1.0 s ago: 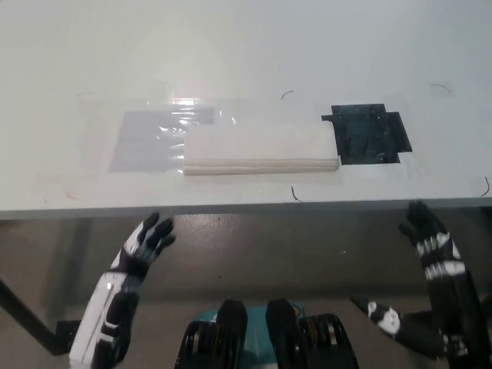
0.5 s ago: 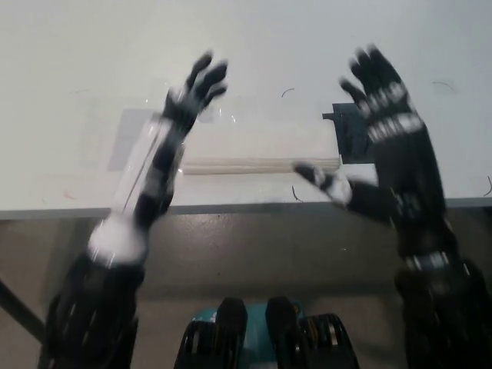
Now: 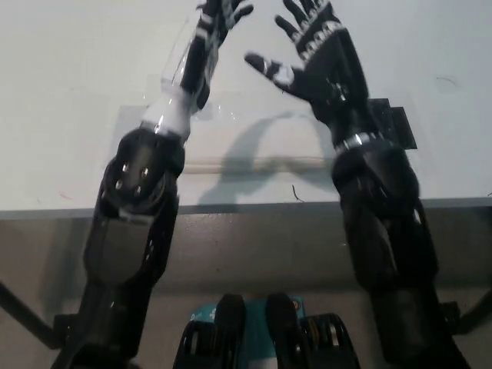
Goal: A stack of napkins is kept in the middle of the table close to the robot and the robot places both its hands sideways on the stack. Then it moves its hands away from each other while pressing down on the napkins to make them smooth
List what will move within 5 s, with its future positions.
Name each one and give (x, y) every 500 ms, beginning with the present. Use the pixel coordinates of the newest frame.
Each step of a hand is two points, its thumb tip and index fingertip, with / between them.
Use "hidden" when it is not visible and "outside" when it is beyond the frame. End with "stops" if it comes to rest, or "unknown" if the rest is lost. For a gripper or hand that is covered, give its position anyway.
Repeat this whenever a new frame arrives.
left robot hand: (212, 0)/(230, 0) (223, 0)/(243, 0) (230, 4)/(247, 8) (227, 28)/(244, 38) (226, 35)/(240, 48) (220, 45)/(235, 63) (219, 59)/(235, 75) (202, 65)/(219, 80) (165, 67)/(182, 83) (114, 70)/(133, 82) (73, 99)/(93, 98)
right robot hand: (246, 57)/(314, 0) (267, 30)/(304, 5) (287, 38)/(306, 34) (281, 56)/(299, 57) (266, 66)/(293, 61) (264, 75)/(291, 75) (266, 86)/(292, 84) (289, 89)/(315, 87) (325, 89)/(352, 87) (362, 91)/(392, 85) (398, 117)/(438, 95)

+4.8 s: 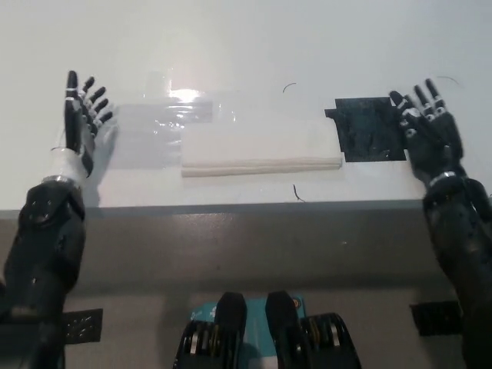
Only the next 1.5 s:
left robot hand: (72, 72)/(92, 78) (73, 140)/(94, 128) (84, 255)/(111, 221) (92, 347)/(125, 296)
right robot hand: (392, 93)/(427, 80) (407, 152)/(453, 117) (378, 263)/(433, 196) (356, 352)/(417, 259)

